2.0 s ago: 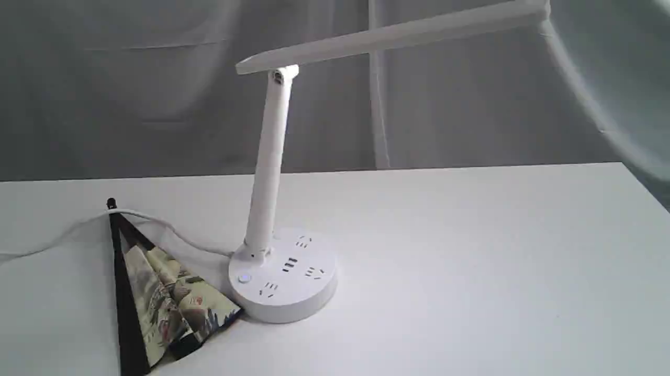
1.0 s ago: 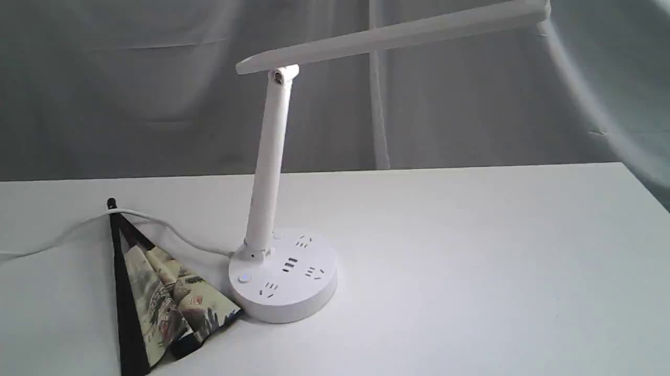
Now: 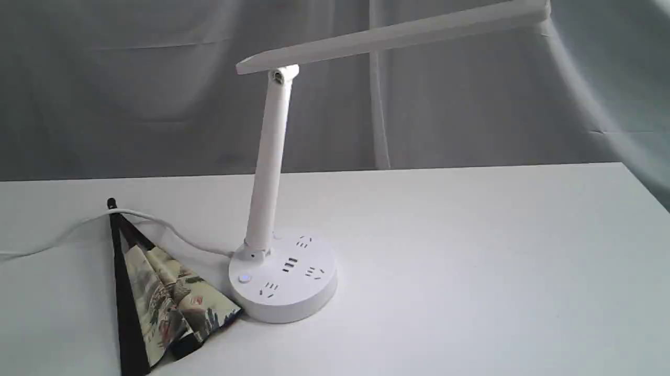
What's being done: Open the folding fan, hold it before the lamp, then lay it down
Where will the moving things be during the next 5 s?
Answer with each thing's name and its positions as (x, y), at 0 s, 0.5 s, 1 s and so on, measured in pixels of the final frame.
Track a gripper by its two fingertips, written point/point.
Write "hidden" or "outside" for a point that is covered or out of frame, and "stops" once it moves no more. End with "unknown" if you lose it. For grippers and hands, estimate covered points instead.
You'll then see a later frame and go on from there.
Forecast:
robot's left gripper: outside outside outside outside (14, 291)/(43, 288) (69, 287)/(94, 284) (100, 285)/(131, 282) (121, 268)/(165, 254) (156, 271)/(197, 264) (139, 279)/(182, 270) (145, 295)/(188, 281)
robot's right gripper: outside outside outside outside (584, 272)/(607, 269) (542, 304)/(567, 299) (516, 323)/(543, 315) stops

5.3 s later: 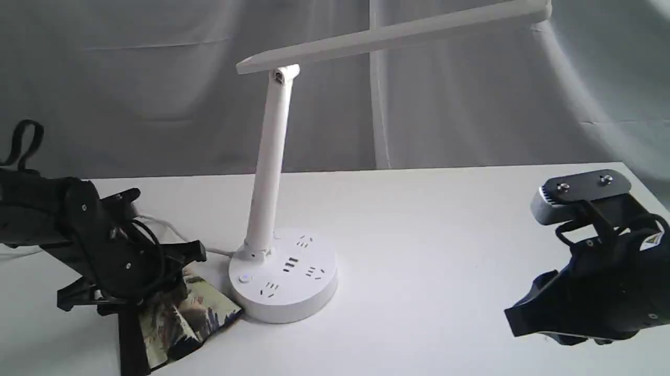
painted folding fan: (164, 298) (163, 303) (152, 316) (155, 321) (161, 324) stops
robot's left gripper: (149, 306)/(191, 291) (156, 310)/(180, 302) (143, 338)/(166, 332) (141, 375)/(161, 369) (138, 367)/(174, 356) (129, 355)/(177, 342) (62, 350)/(114, 335) (62, 375)/(105, 350) (53, 354)/(93, 331) (56, 354)/(92, 334) (93, 346)/(133, 333)
robot's right gripper: (516, 318)/(543, 310) (516, 318)/(543, 310) (516, 318)/(543, 310) (516, 321)/(543, 313) (499, 324)/(527, 317) (468, 333)/(494, 330) (443, 334)/(468, 334) (372, 365)/(395, 369) (287, 345)/(309, 350) (237, 357)/(265, 368) (218, 375)/outside

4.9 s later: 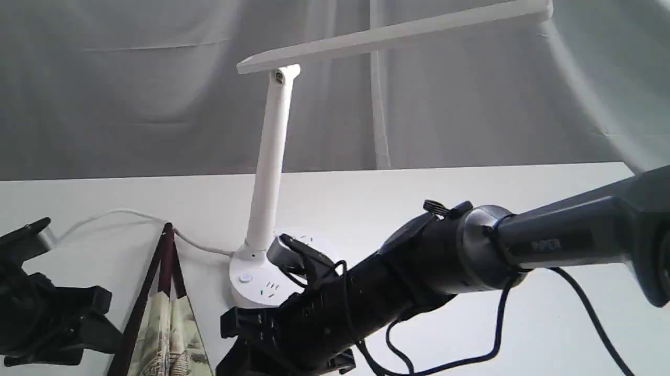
painted folding fan: (162, 324) (166, 324) (169, 324) (171, 324) (174, 324) (175, 325) (173, 326) (152, 326) (142, 331) (144, 336) (143, 327)
robot's left gripper: (86, 350)/(124, 337) (107, 352)/(146, 337) (128, 346)/(163, 333) (130, 341)/(163, 330) (140, 343)/(171, 330) (137, 347)/(168, 335) (128, 352)/(158, 340) (119, 336)/(150, 326) (113, 291)/(144, 283) (26, 264)/(63, 260) outside
robot's right gripper: (217, 373)/outside (222, 375)/outside outside outside outside outside outside outside (215, 375)/outside (220, 356)/(223, 358) (220, 348)/(224, 350)

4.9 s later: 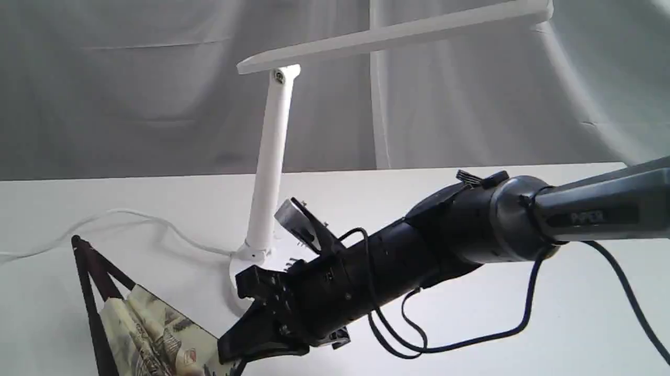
painted folding fan: (142, 330) (143, 318) (145, 306) (157, 286) (159, 282) (161, 279) (163, 277) (165, 278) (167, 279) (169, 281) (171, 284)
robot's left gripper: outside outside outside (18, 319)/(44, 313) (40, 342)/(73, 342) outside/(76, 346) (58, 371)/(64, 316) (108, 356)/(109, 303) (143, 345)/(142, 295) (161, 343)/(161, 330) (163, 334)/(164, 331)
robot's right gripper: (221, 349)/(224, 350) (215, 339)/(218, 341) (210, 328)/(213, 330) (228, 289)/(230, 291) (238, 278)/(240, 281) stops

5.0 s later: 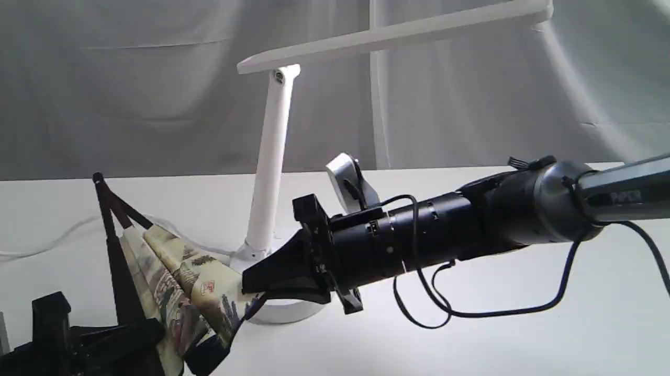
painted folding fan: (171, 284) (181, 279) (187, 277) (191, 275) (192, 283) (193, 290) (195, 299) (197, 308) (199, 317) (211, 324) (223, 330)
robot's left gripper: (163, 334)/(164, 331) (171, 315)/(171, 314) (173, 318)/(173, 317) (173, 307)/(173, 305) (176, 312)/(176, 311) (154, 329)/(154, 328) (129, 362)/(129, 361) outside outside outside outside
robot's right gripper: (241, 282)/(243, 285) (237, 275)/(248, 288) (237, 270)/(257, 293) (236, 269)/(256, 292) (228, 292)/(242, 311) (235, 311)/(238, 314) (245, 333)/(248, 335) (268, 338)/(271, 340) (284, 350)/(288, 352) (293, 351)/(298, 353) outside

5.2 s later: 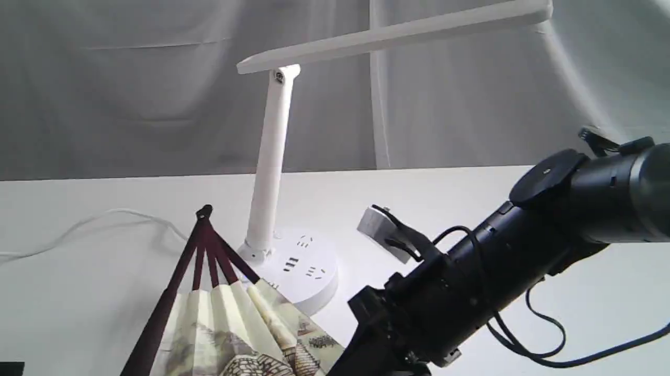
painted folding fan: (228, 332) (265, 338) (299, 334) (349, 319) (365, 294) (355, 279) (349, 295) (365, 286) (360, 277) (359, 269) (371, 261)
robot's left gripper: outside outside outside outside (290, 350)/(291, 349) (294, 302)/(295, 301) (245, 318)/(245, 317) (242, 325)/(242, 324) (207, 311)/(208, 310) (208, 306)/(209, 305) (222, 310)/(223, 308)
robot's right gripper: outside outside outside outside (452, 332)/(456, 336) (438, 304)/(442, 307) (456, 315)/(459, 318) (511, 277)/(513, 281) (514, 235)/(516, 240) (522, 198)/(523, 202) (558, 168)/(559, 173)

